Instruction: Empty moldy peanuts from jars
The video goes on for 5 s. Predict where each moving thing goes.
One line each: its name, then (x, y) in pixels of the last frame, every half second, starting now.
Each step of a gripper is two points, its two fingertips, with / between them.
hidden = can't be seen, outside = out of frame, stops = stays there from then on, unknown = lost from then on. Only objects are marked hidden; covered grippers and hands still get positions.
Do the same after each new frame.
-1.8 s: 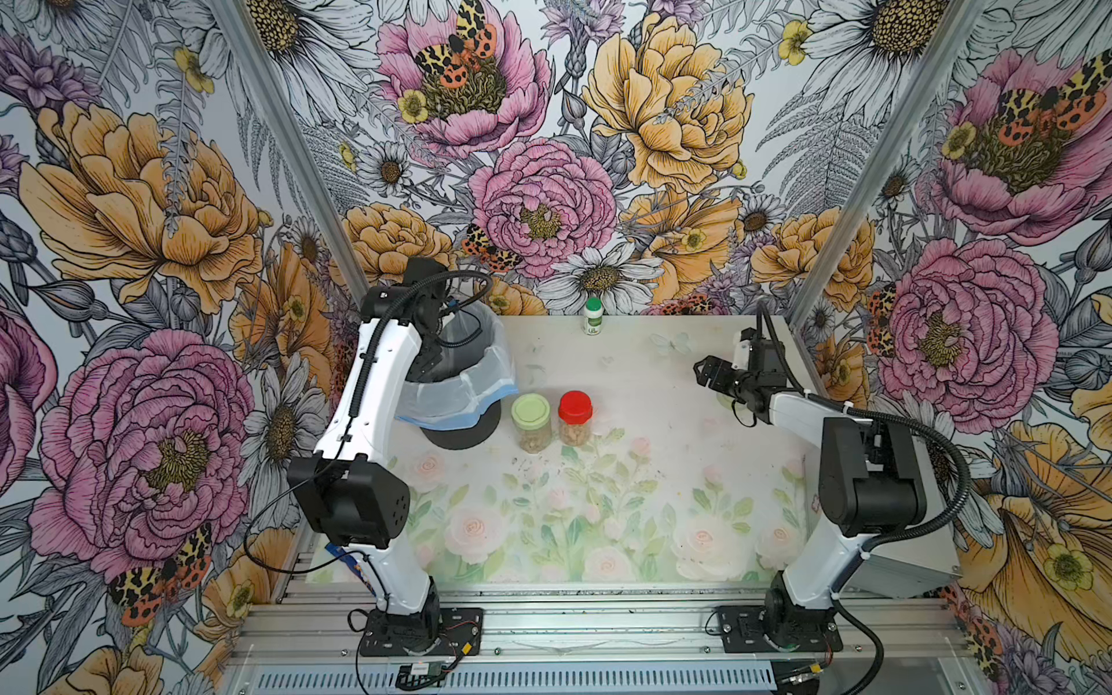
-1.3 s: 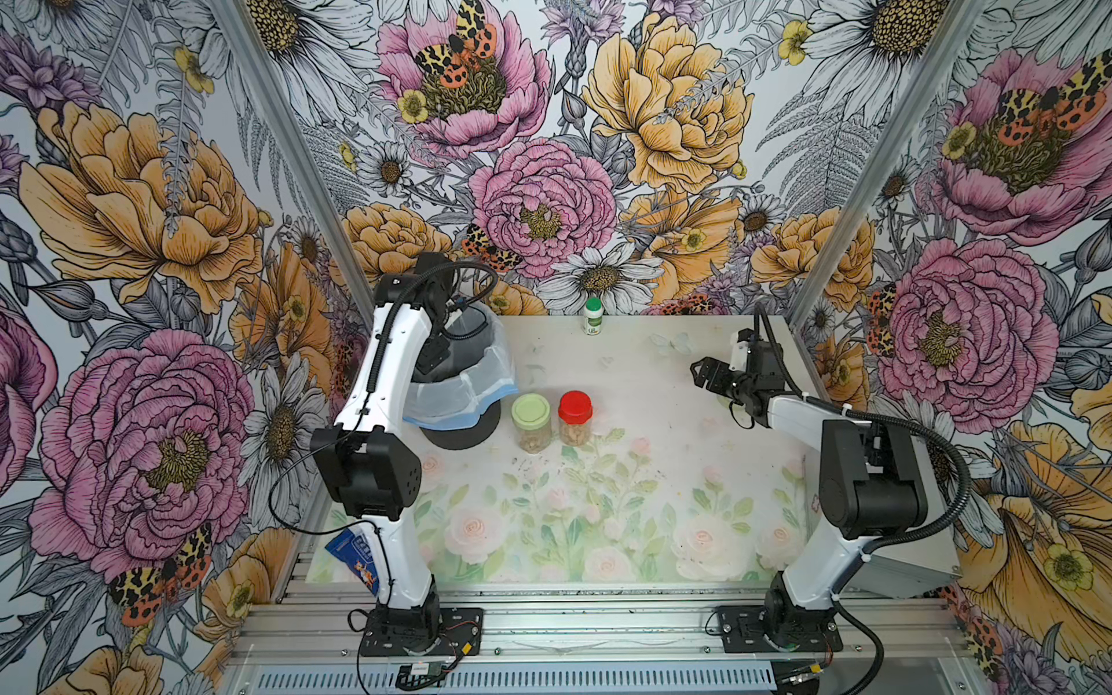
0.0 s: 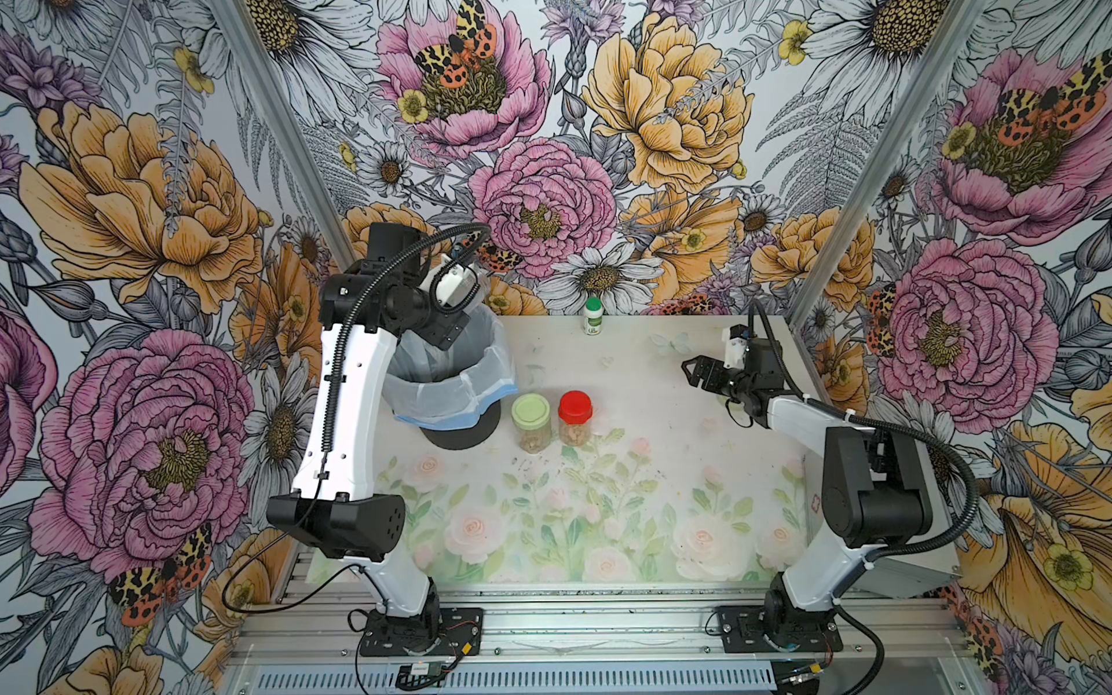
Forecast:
clear lidless jar: (471, 295) (526, 311) (584, 321) (609, 324) (620, 328) (622, 333) (634, 345) (663, 357) (680, 360) stops
robot's left gripper: (426, 300)/(461, 327) (498, 317)/(528, 341) (559, 320)/(586, 350) (591, 332)/(616, 363) (602, 335)/(626, 366) (608, 338)/(631, 369) (617, 337)/(641, 371) (616, 327)/(646, 362) (587, 354)/(624, 387) (574, 348)/(616, 378) (570, 341)/(614, 371)
robot's right gripper: (683, 364)/(711, 372) (664, 341)/(686, 346) (627, 344)/(646, 343) (618, 343)/(637, 344) (608, 324)/(625, 327) (610, 321)/(624, 323) (619, 328)/(643, 327) (652, 331)/(685, 332) (675, 352)/(709, 353) (672, 349)/(705, 351) (667, 341)/(699, 344)

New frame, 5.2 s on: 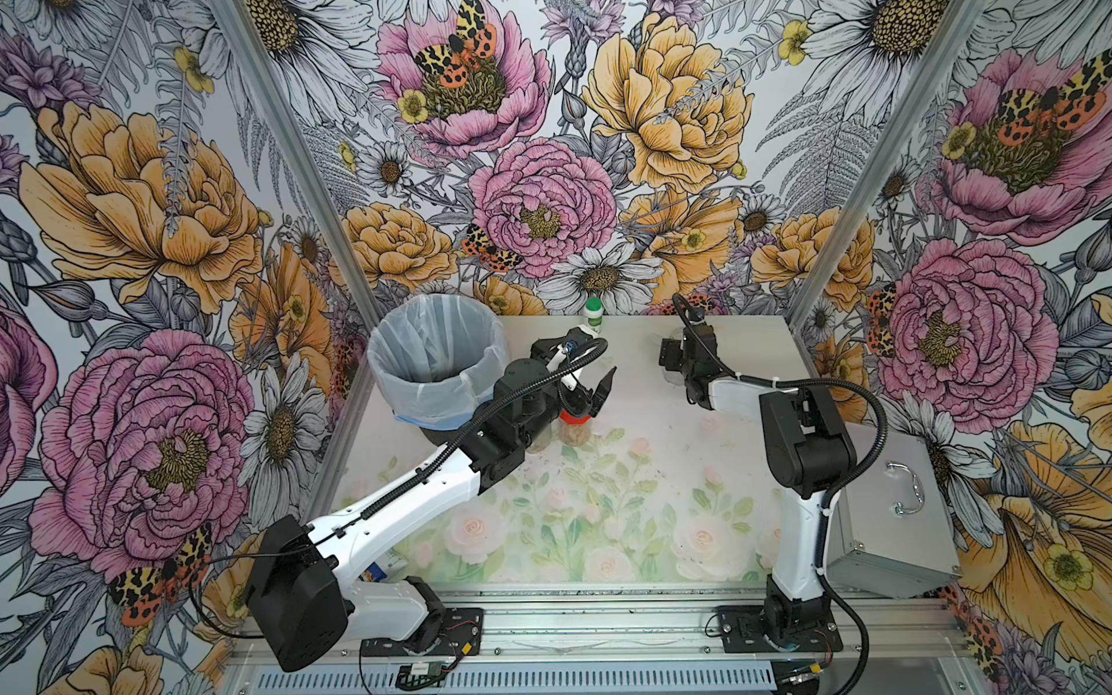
robot's left gripper: (569, 339)/(614, 369) (569, 338)/(613, 369) (564, 336)/(609, 366) (565, 337)/(609, 366) (561, 340)/(605, 369) (538, 345)/(585, 371) (492, 349)/(545, 368) (449, 350)/(506, 355) stops
robot's right gripper: (667, 341)/(699, 344) (664, 339)/(701, 342) (665, 342)/(703, 346) (669, 350)/(708, 355) (671, 343)/(712, 347) (647, 344)/(685, 343) (580, 415)/(613, 401) (540, 419)/(573, 401) (519, 416)/(554, 397) (510, 416)/(547, 395) (509, 421)/(545, 400)

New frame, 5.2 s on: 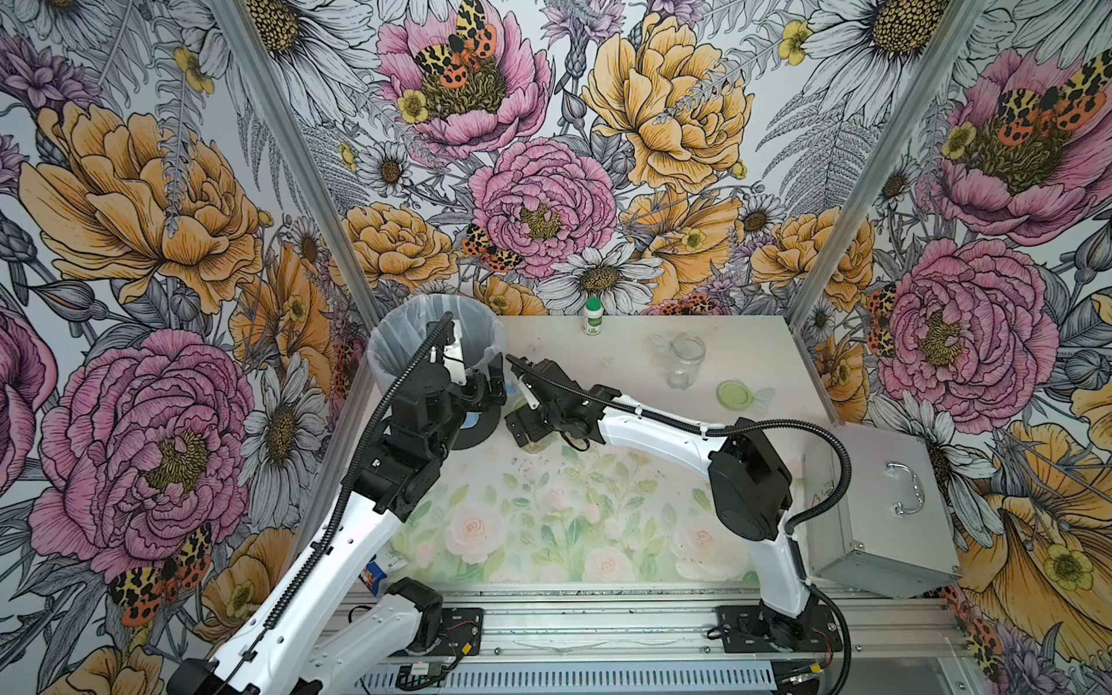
green-lidded peanut jar: (530, 422) (532, 422) (532, 423) (547, 412) (586, 378) (629, 362) (627, 364) (620, 368) stops
robot's left gripper: (445, 355)/(500, 357) (447, 356)/(501, 357) (447, 355)/(501, 356) (449, 354)/(503, 356) (476, 351)/(526, 360) (584, 366)/(617, 399) (598, 361)/(627, 400) (600, 364)/(628, 403) (602, 359)/(630, 399) (605, 362)/(632, 401) (610, 367)/(632, 400)
robot's right gripper: (509, 425)/(545, 403) (511, 426)/(544, 406) (514, 426)/(543, 408) (520, 420)/(550, 401) (566, 378)/(599, 365) (618, 359)/(651, 352) (618, 358)/(645, 358) (614, 361)/(640, 362) stops

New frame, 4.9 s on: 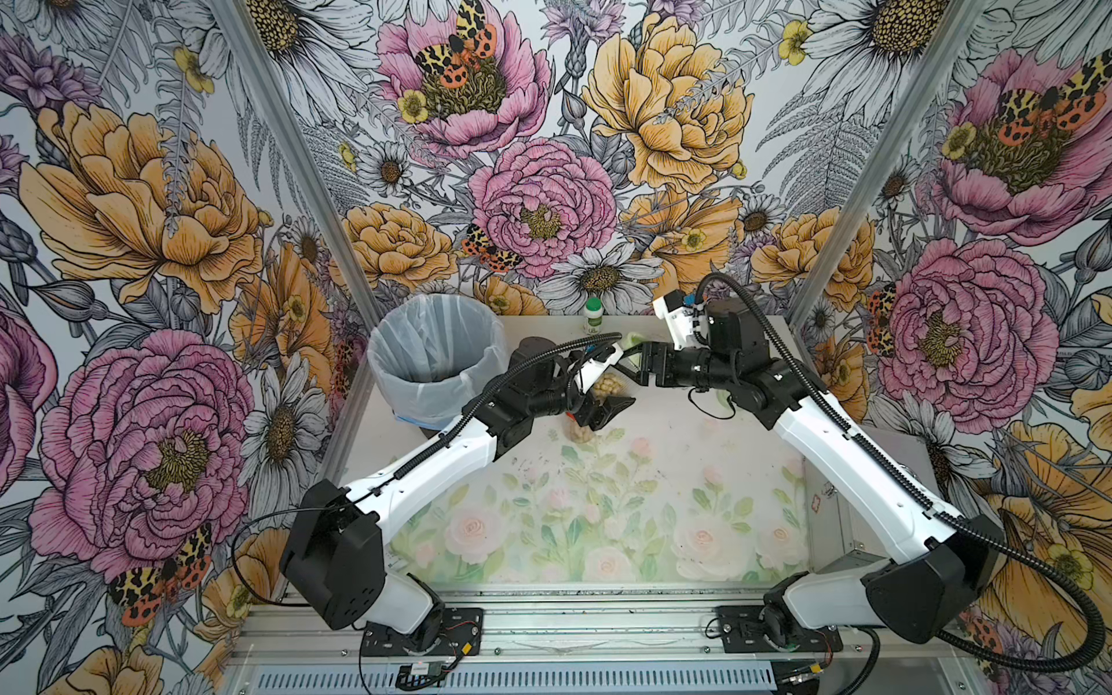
green-lidded peanut jar: (619, 368) (618, 368) (616, 368) (614, 366) (616, 368) (631, 382) (636, 393) (636, 394) (636, 394) (636, 394) (628, 399)
robot's left gripper: (610, 367)/(632, 400) (607, 367)/(630, 400) (607, 366)/(630, 400) (607, 361)/(631, 396) (598, 364)/(624, 396) (613, 373)/(640, 406) (617, 385)/(644, 419) stops
robot's right gripper: (611, 361)/(637, 362) (611, 361)/(636, 362) (610, 362)/(634, 363) (616, 363)/(645, 360) (637, 372)/(665, 365) (645, 346)/(677, 358) (636, 341)/(670, 357) (630, 346)/(666, 362) (631, 355)/(666, 370) (625, 370)/(658, 381) (618, 379)/(646, 375)

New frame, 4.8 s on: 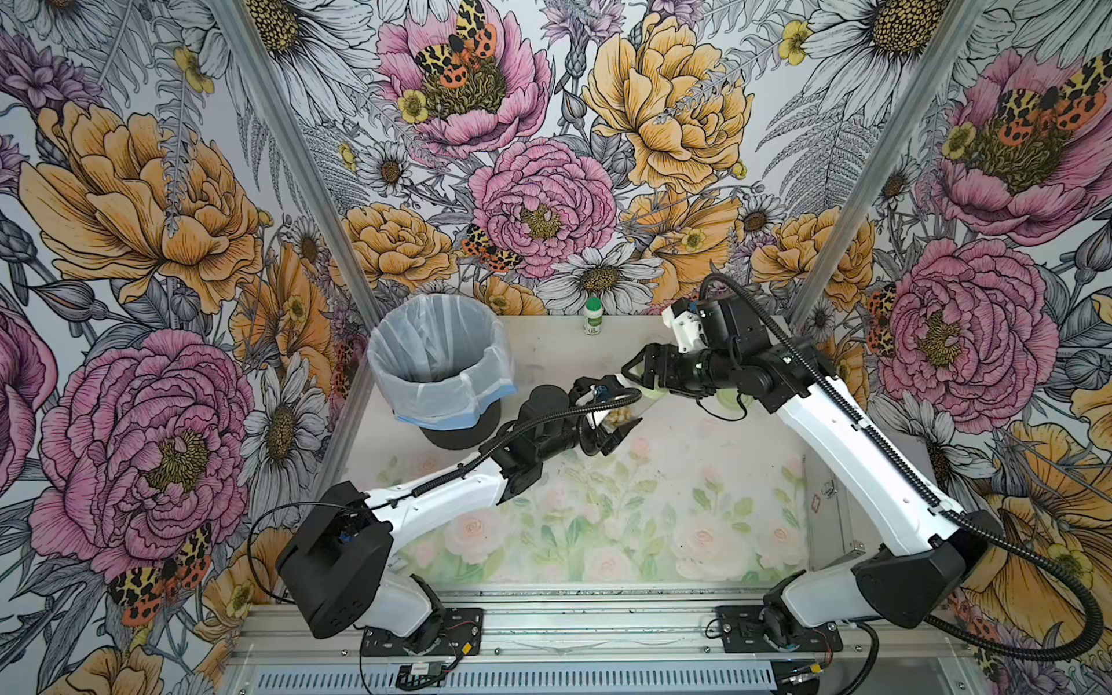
green-lidded peanut jar: (631, 396) (624, 403) (621, 400) (616, 390) (615, 388) (617, 391) (614, 394) (607, 399) (597, 392) (588, 382) (589, 381)
robot's left gripper: (614, 383)/(639, 418) (621, 401)/(638, 437) (620, 401)/(636, 437) (604, 383)/(627, 418) (600, 381)/(628, 415) (598, 377)/(626, 411) (594, 378)/(623, 412) (589, 385)/(616, 419) (574, 375)/(603, 407) (575, 370)/(604, 403) (583, 370)/(613, 403)
robot's right gripper: (624, 373)/(655, 380) (619, 400)/(638, 379) (630, 408)/(646, 378) (651, 405)/(674, 378) (622, 348)/(658, 359) (613, 354)/(649, 364) (612, 354)/(641, 361) (604, 363)/(636, 368) (610, 373)/(641, 378) (611, 367)/(646, 371) (598, 353)/(635, 357)

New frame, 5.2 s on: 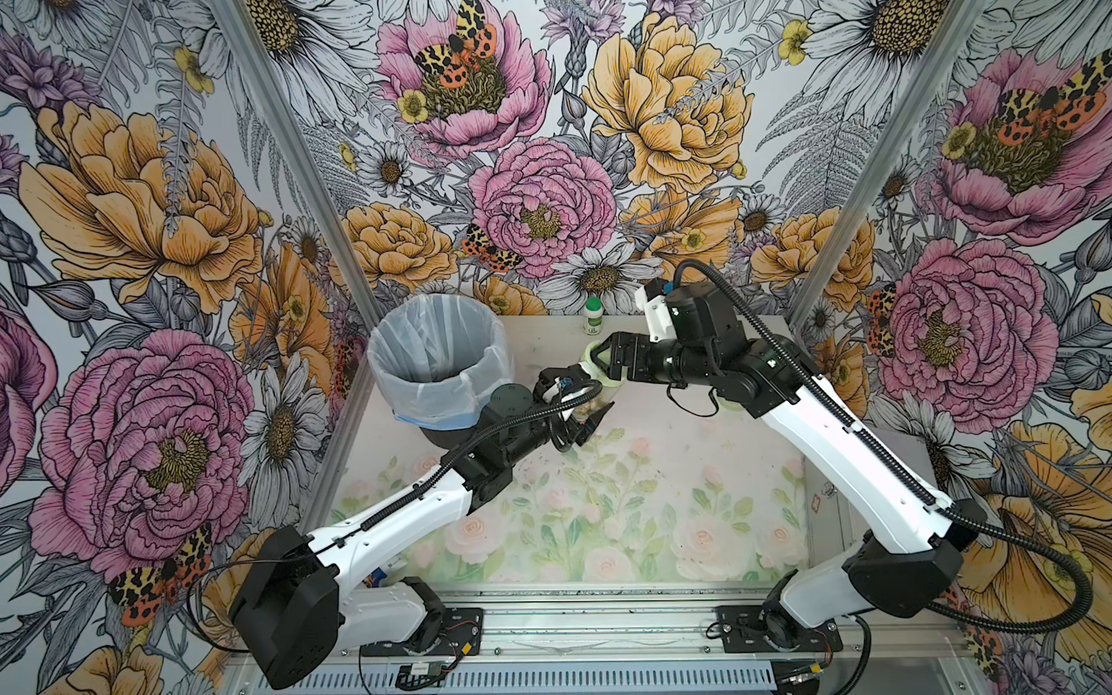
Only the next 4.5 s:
green-lidded peanut jar: (589, 381) (591, 381) (592, 381) (592, 381) (592, 384) (597, 387) (600, 396) (602, 395) (604, 377) (617, 381)
robot's left gripper: (583, 371)/(613, 404) (585, 367)/(615, 400) (585, 367)/(615, 400) (586, 368)/(615, 402) (585, 374)/(614, 407) (585, 377)/(611, 411) (596, 390)/(616, 427) (596, 393)/(614, 429) (598, 373)/(618, 411) (603, 371)/(628, 408)
robot's right gripper: (591, 356)/(630, 360) (596, 352)/(636, 356) (593, 353)/(634, 356) (589, 353)/(630, 356) (590, 357)/(628, 359) (587, 363)/(621, 358) (595, 386)/(622, 362) (623, 409)/(643, 379) (639, 430)/(657, 400) (656, 357)/(691, 354)

